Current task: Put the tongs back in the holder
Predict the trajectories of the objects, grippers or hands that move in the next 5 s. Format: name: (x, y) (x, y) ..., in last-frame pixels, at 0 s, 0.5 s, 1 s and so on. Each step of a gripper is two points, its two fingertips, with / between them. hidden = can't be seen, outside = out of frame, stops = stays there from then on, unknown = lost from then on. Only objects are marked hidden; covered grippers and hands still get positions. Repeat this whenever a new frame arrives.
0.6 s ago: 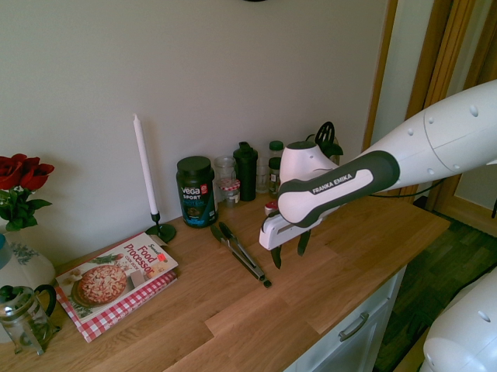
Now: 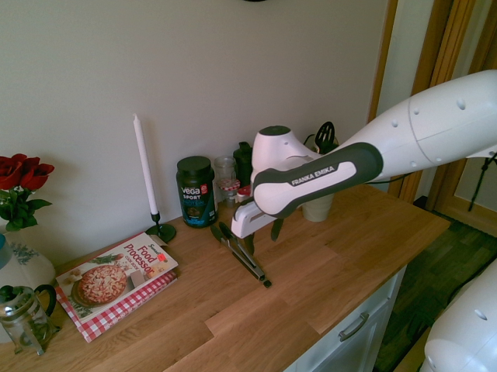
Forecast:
metal tongs with dark tips: (240, 253) (240, 253) (240, 253) (240, 253) (239, 253) (243, 251) (248, 250) (278, 200) (309, 150) (323, 138) (325, 145)
robot gripper: (252, 255)/(274, 240) (236, 258)/(259, 243) (221, 260)/(244, 246) (213, 260)/(233, 248) (217, 258)/(229, 250) (225, 252)/(231, 248) (231, 248)/(235, 245) (263, 191)/(268, 188) (295, 135)/(301, 132) (315, 126)/(320, 123) (320, 134)/(325, 131)

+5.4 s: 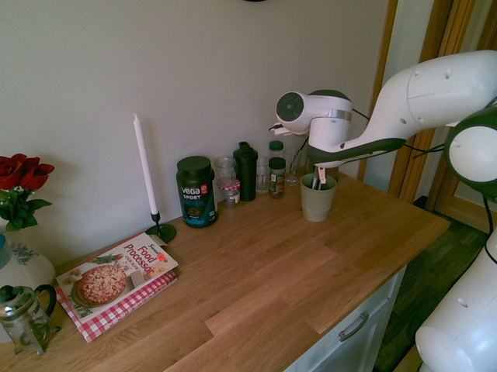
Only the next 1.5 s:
metal tongs with dark tips: (318, 153) (314, 166) (313, 173) (311, 172)
robot gripper: (315, 142)/(320, 139) (311, 153)/(316, 150) (307, 161)/(323, 154) (304, 158)/(325, 149)

